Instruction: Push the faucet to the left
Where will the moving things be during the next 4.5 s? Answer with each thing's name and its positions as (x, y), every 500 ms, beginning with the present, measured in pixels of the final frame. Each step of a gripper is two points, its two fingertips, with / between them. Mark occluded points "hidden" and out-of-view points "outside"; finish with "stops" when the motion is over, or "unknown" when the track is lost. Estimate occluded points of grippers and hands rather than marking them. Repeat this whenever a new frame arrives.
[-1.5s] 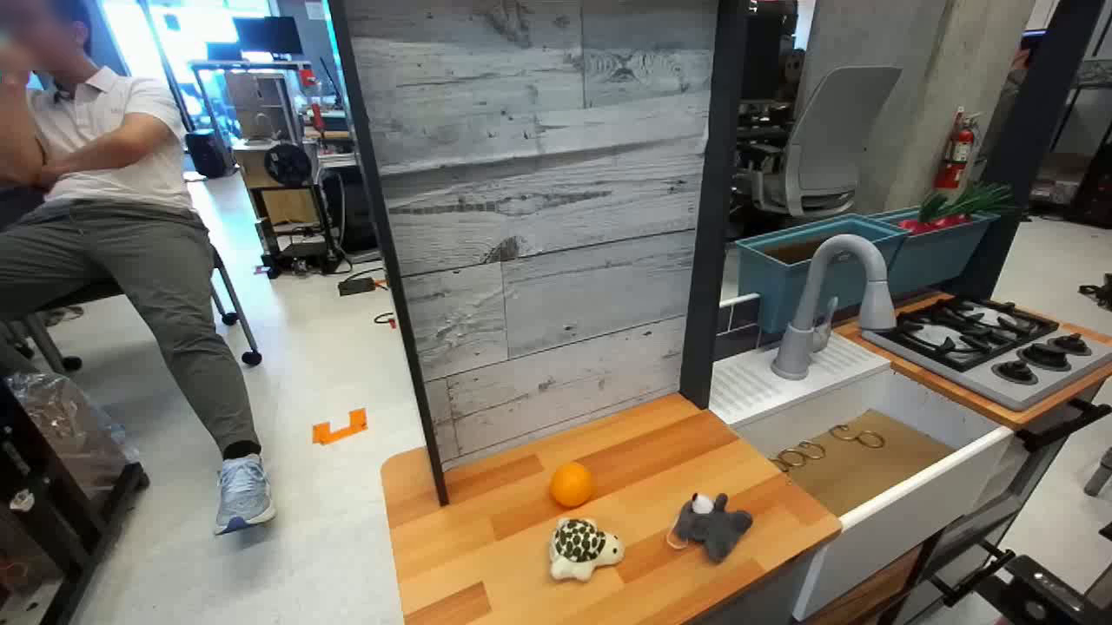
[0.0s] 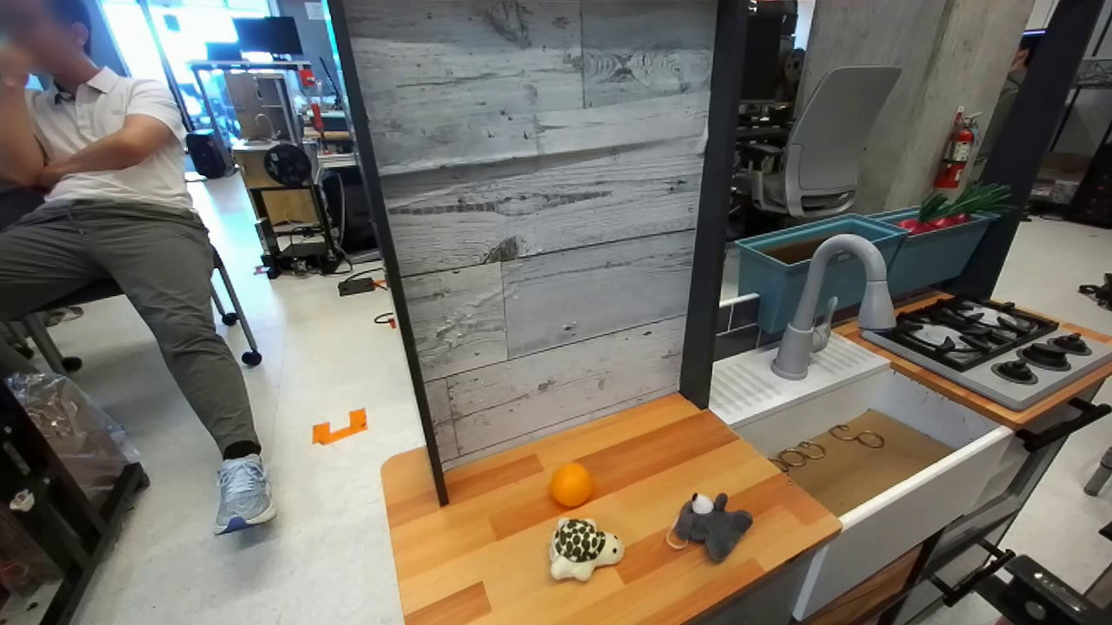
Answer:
black robot gripper: outside outside (893, 240)/(970, 227) (855, 296)/(925, 285) (843, 321)/(911, 307) (830, 334)/(894, 317) (827, 353)/(884, 330) (783, 380)/(839, 350) (749, 396)/(805, 363) (837, 457)/(883, 414)

